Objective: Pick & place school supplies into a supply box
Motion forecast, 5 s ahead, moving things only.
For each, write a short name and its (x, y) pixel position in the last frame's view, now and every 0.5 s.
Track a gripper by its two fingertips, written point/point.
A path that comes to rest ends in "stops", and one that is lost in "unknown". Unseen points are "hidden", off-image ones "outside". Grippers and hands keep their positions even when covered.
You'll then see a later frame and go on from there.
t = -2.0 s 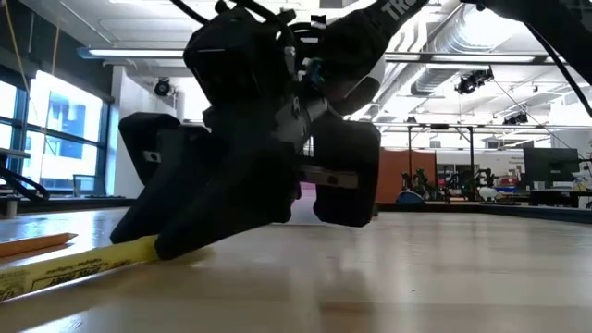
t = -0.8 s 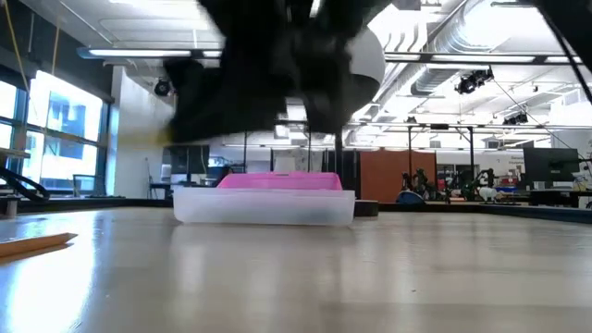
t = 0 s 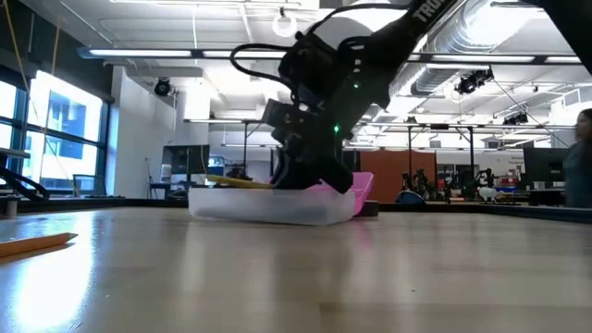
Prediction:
robot's right gripper: (268, 203)/(267, 201) (280, 168)/(280, 165) (284, 158)/(285, 156) (314, 37)/(303, 44) (408, 33)/(387, 42) outside outside outside outside outside outside

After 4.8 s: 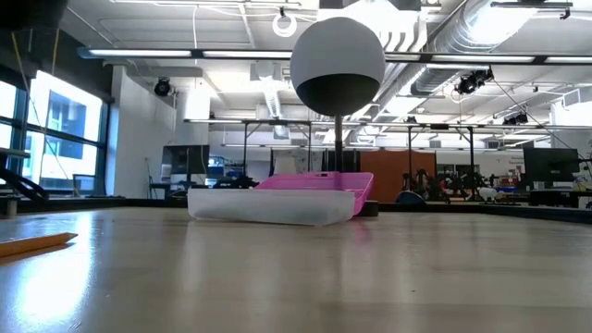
orange pencil: (28, 245) (28, 245) (28, 245) (28, 245) (28, 245) (28, 245) (28, 245) (28, 245) (30, 245) (51, 243) (112, 237)
robot's left gripper: outside outside outside outside/(29, 161) outside/(8, 177) outside/(32, 198) outside/(31, 293) (13, 295)/(74, 292) (23, 290)/(70, 291) (78, 269)/(83, 270) (219, 153)/(220, 153)

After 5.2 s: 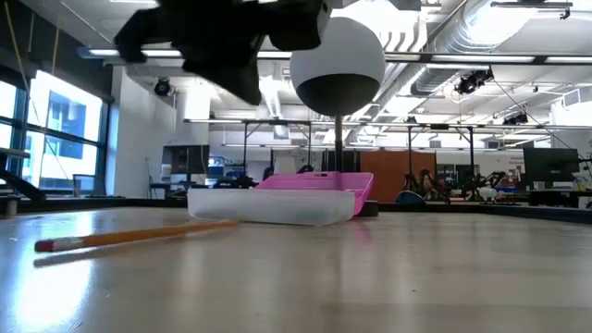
orange pencil: (137, 235) (99, 230) (92, 228) (92, 228) (92, 228) (95, 228) (94, 228) (90, 227) (89, 227) (113, 228) (114, 228)
robot's left gripper: (255, 101)/(255, 101) (250, 91)/(254, 91) (147, 103)/(158, 101) (127, 165)/(141, 156) (119, 191)/(136, 182) (109, 218)/(129, 211) (114, 228)/(132, 224) (124, 157)/(143, 156) (105, 202)/(125, 201) (120, 244)/(137, 247) (121, 244)/(138, 248)

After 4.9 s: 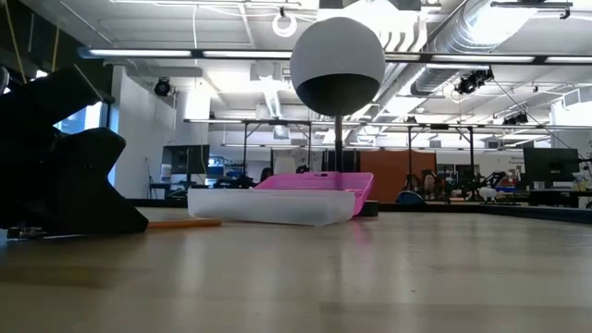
orange pencil: (115, 228) (113, 228) (143, 123) (220, 122) (276, 138) (266, 162) (252, 177) hidden hidden hidden hidden
robot's left gripper: (121, 244)/(138, 248) (130, 234)/(133, 234) (158, 116)/(161, 116) (231, 118)/(233, 118) (288, 131)/(289, 131) (275, 167)/(276, 167) (264, 186)/(267, 186) (278, 172)/(285, 171) (292, 84)/(301, 77) (187, 28)/(205, 5) (34, 90)/(48, 58)

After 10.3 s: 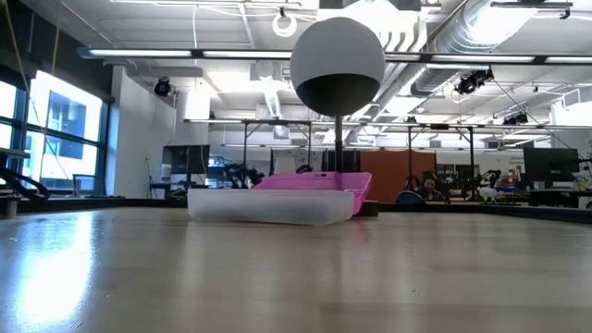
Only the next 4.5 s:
dark pen: hidden hidden hidden hidden hidden (51, 132) (229, 93) (286, 144) (277, 170) (276, 208)
robot's left gripper: outside outside outside/(2, 247) outside outside (108, 140)/(112, 139) (251, 102)/(254, 103) (305, 154)/(309, 154) (296, 174)/(304, 174) (296, 182)/(306, 183)

